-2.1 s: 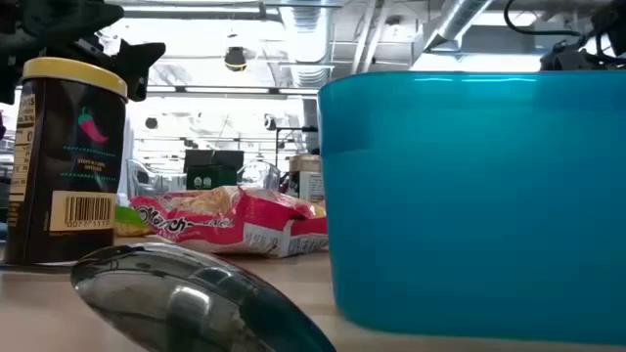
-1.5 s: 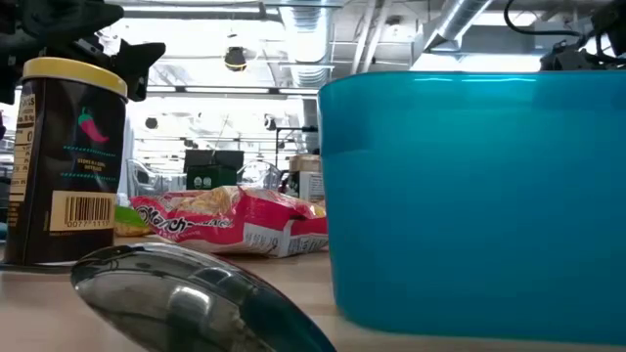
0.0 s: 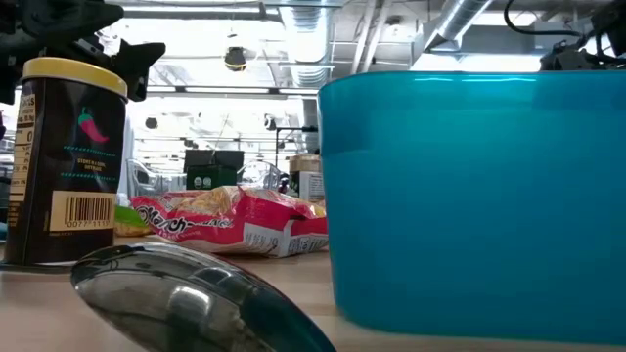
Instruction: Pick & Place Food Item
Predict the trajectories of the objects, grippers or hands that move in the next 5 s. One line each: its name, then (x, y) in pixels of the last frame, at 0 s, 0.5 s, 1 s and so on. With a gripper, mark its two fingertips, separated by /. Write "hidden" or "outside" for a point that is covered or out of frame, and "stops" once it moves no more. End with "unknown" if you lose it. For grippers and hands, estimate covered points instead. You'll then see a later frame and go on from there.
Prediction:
robot's right gripper: (494, 132)/(494, 132) (494, 132)/(494, 132) (494, 132)/(494, 132) (494, 132)/(494, 132) (494, 132)/(494, 132) (494, 132)/(494, 132) (489, 116)/(489, 116) (484, 91)/(484, 91) (488, 60)/(488, 60) (499, 24)/(499, 24) (514, 2)/(514, 2)

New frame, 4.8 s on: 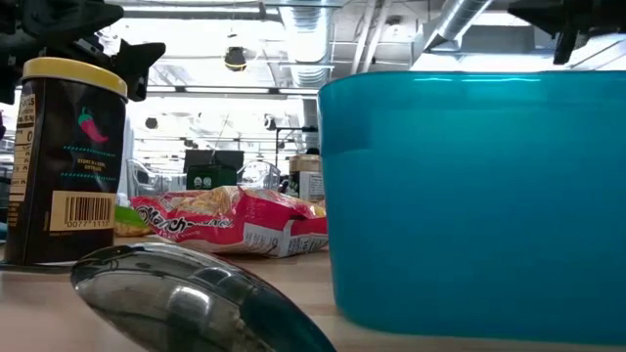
robot's right gripper: (509, 5)/(509, 5) (508, 1)/(508, 1) (484, 12)/(484, 12) (484, 52)/(484, 52) (459, 88)/(459, 88) (456, 118)/(456, 118) (467, 125)/(467, 125) (473, 127)/(476, 128) (474, 117)/(481, 119) (476, 110)/(484, 113) (491, 132)/(499, 133)

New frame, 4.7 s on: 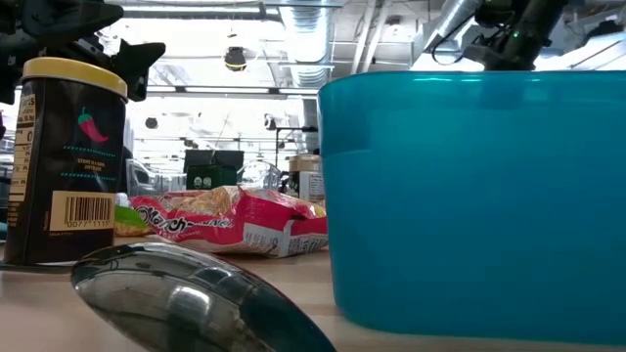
robot's right gripper: (481, 112)/(490, 115) (488, 139)/(496, 140) (484, 160)/(492, 160) (486, 163)/(494, 162) (487, 164)/(496, 163) (493, 180)/(501, 178) (490, 178)/(495, 177) (493, 178)/(493, 178) (491, 160)/(491, 160) (495, 128)/(495, 128) (491, 107)/(491, 107)

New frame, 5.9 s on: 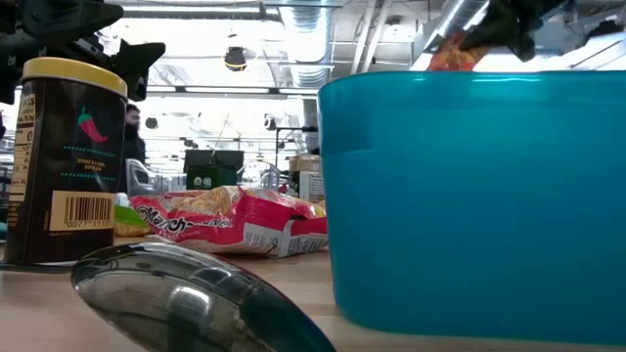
orange snack bag: (450, 78) (438, 49) (426, 20) (419, 2) (420, 1) (426, 0) (445, 0) (464, 0) (481, 11) (484, 24) (478, 12)
robot's right gripper: (459, 48)/(459, 48) (458, 1)/(458, 1) outside outside outside outside outside outside outside outside outside

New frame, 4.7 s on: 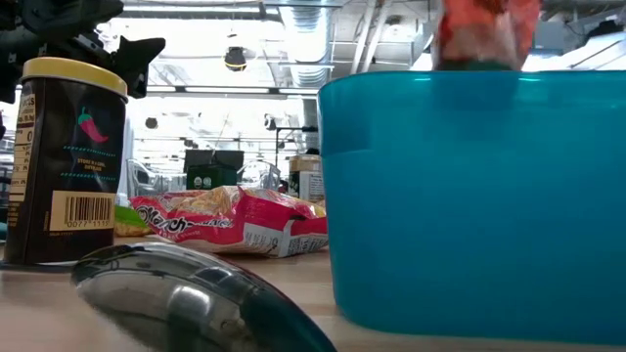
orange snack bag: (483, 29) (514, 2) (500, 15) (487, 29) (471, 49) (451, 74) (453, 95) (453, 105) (440, 109) (427, 112) (420, 112)
robot's right gripper: outside outside outside outside outside (451, 32)/(451, 32) (445, 76)/(445, 76) (442, 71)/(442, 71) (421, 61)/(421, 61) (416, 81)/(416, 81) (415, 81)/(415, 81)

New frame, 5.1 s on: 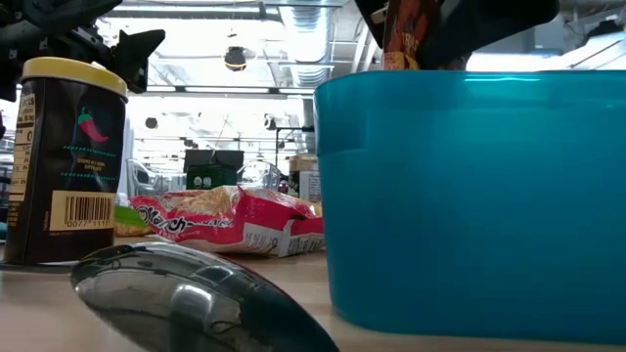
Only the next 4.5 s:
robot's right gripper: (415, 80)/(415, 80) (419, 79)/(409, 81) (429, 11)/(400, 21) outside outside outside (431, 37)/(431, 42) (416, 58)/(419, 61) (418, 87)/(421, 91) (438, 103)/(440, 107)

